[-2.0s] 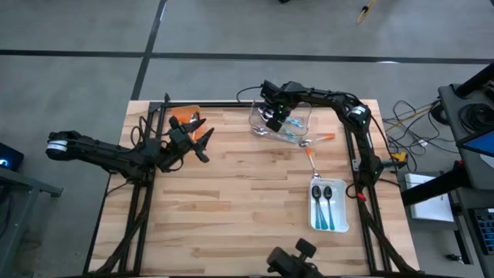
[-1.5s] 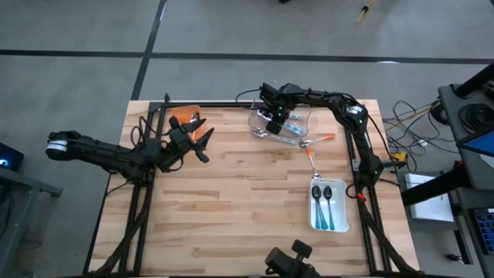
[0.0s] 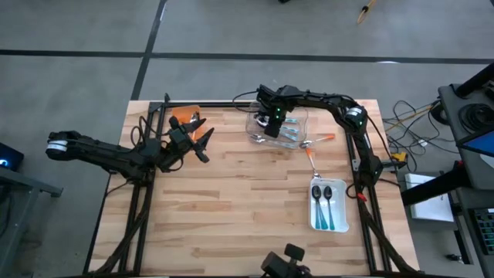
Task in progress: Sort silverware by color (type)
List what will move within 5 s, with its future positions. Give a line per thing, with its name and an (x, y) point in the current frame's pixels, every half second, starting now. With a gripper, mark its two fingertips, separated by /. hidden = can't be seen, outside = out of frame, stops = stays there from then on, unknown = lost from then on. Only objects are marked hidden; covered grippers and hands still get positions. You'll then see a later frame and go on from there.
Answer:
robot's left gripper: (207, 119)/(214, 127) (207, 119)/(214, 127) (207, 119)/(214, 127) (207, 120)/(214, 128) (207, 120)/(214, 128) (207, 120)/(214, 128) (208, 121)/(214, 128) (215, 133)/(220, 140) (217, 139)/(221, 147) (214, 134)/(218, 142) (213, 133)/(217, 142)
robot's right gripper: (274, 125)/(274, 124) (272, 126)/(274, 122) (272, 122)/(272, 121) (266, 136)/(266, 136) (288, 148)/(288, 148) (290, 136)/(290, 136) (290, 149)/(290, 149) (304, 152)/(304, 152) (300, 150)/(304, 147) (305, 159)/(313, 153) (310, 163)/(318, 158)

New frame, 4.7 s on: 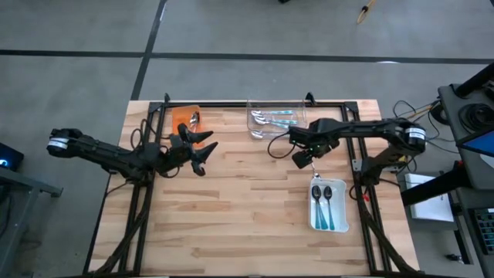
spoon with orange handle: (312, 163) (312, 163) (312, 163) (311, 163) (308, 162) (301, 163) (284, 166) (272, 165) (267, 164) (262, 161) (254, 157)
robot's left gripper: (214, 133)/(217, 142) (214, 133)/(218, 142) (214, 133)/(218, 142) (214, 133)/(218, 143) (214, 133)/(218, 143) (214, 133)/(218, 143) (214, 133)/(218, 143) (219, 141)/(222, 149) (231, 164)/(233, 172) (237, 168)/(239, 176) (236, 163)/(240, 170)
robot's right gripper: (308, 160)/(316, 155) (309, 164)/(317, 159) (308, 166)/(315, 160) (307, 164)/(310, 162) (306, 164)/(307, 164) (300, 161)/(301, 160) (273, 166)/(273, 166) (262, 164)/(262, 163) (263, 164)/(263, 164) (261, 161)/(260, 160) (251, 158)/(251, 158)

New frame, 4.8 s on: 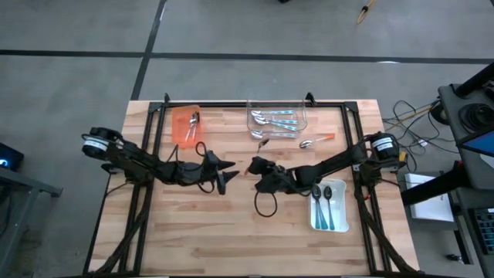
spoon with orange handle: (255, 158) (252, 155) (251, 155) (249, 155) (251, 156) (244, 156) (236, 156) (228, 156) (229, 166) (234, 173) (237, 175)
robot's left gripper: (236, 164)/(239, 171) (239, 164)/(242, 172) (247, 162)/(251, 170) (247, 164)/(250, 168) (248, 164)/(248, 165) (249, 164)/(249, 164) (242, 159)/(242, 159) (230, 160)/(230, 160) (230, 175)/(230, 175) (234, 180)/(234, 180) (238, 181)/(238, 181)
robot's right gripper: (254, 158)/(253, 158) (250, 157)/(249, 157) (249, 157)/(249, 157) (248, 157)/(248, 157) (247, 157)/(247, 157) (245, 155)/(242, 155) (243, 150)/(241, 149) (246, 137)/(249, 133) (245, 166)/(244, 160) (240, 165)/(239, 159) (237, 164)/(237, 159)

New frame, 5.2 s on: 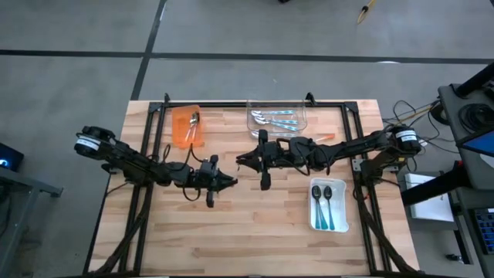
spoon with orange handle: (237, 175) (239, 175) (253, 164) (252, 151) (253, 144) (253, 144) (253, 144) (253, 144) (250, 143) (236, 135) (208, 125)
robot's left gripper: (238, 181)/(238, 181) (238, 177)/(238, 181) (237, 162)/(240, 171) (241, 157)/(245, 166) (247, 145)/(253, 154) (251, 137)/(259, 145) (252, 137)/(258, 143) (255, 140)/(256, 141) (255, 139)/(256, 139) (238, 134)/(238, 134) (207, 125)/(207, 125)
robot's right gripper: (237, 161)/(237, 160) (238, 163)/(238, 163) (249, 154)/(249, 153) (255, 139)/(255, 139) (260, 131)/(260, 131) (260, 130)/(260, 130) (260, 131)/(260, 131) (260, 131)/(260, 131) (259, 134)/(261, 129) (259, 134)/(264, 125) (261, 130)/(266, 122)

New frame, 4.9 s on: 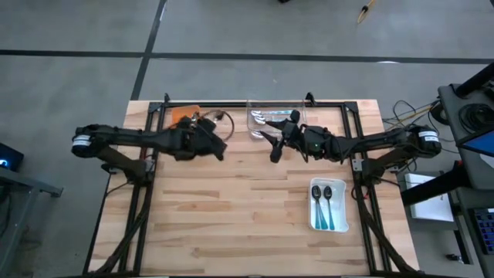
spoon with orange handle: (212, 126) (191, 122) (190, 126) stops
robot's left gripper: (212, 128)/(212, 128) (190, 119)/(190, 119) (185, 124)/(185, 124) (187, 126)/(187, 126) (188, 124)/(188, 124) (188, 126)/(188, 126) (188, 128)/(188, 128) stops

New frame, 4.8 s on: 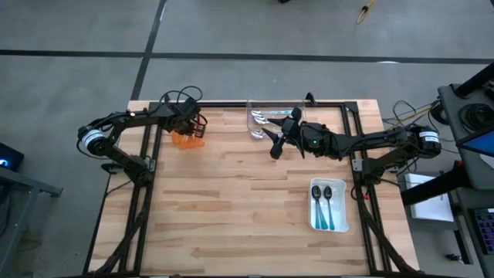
robot's left gripper: (188, 130)/(189, 131) (193, 125)/(195, 126) (214, 131)/(216, 133) (227, 149)/(228, 152) (228, 148)/(229, 150) (221, 138)/(222, 141) stops
robot's right gripper: (262, 127)/(267, 120) (262, 128)/(267, 120) (269, 136)/(274, 129) (286, 142)/(291, 137) (300, 147)/(302, 139) (311, 152)/(311, 145) (311, 143)/(312, 135) (315, 143)/(316, 136) (311, 144)/(312, 137) stops

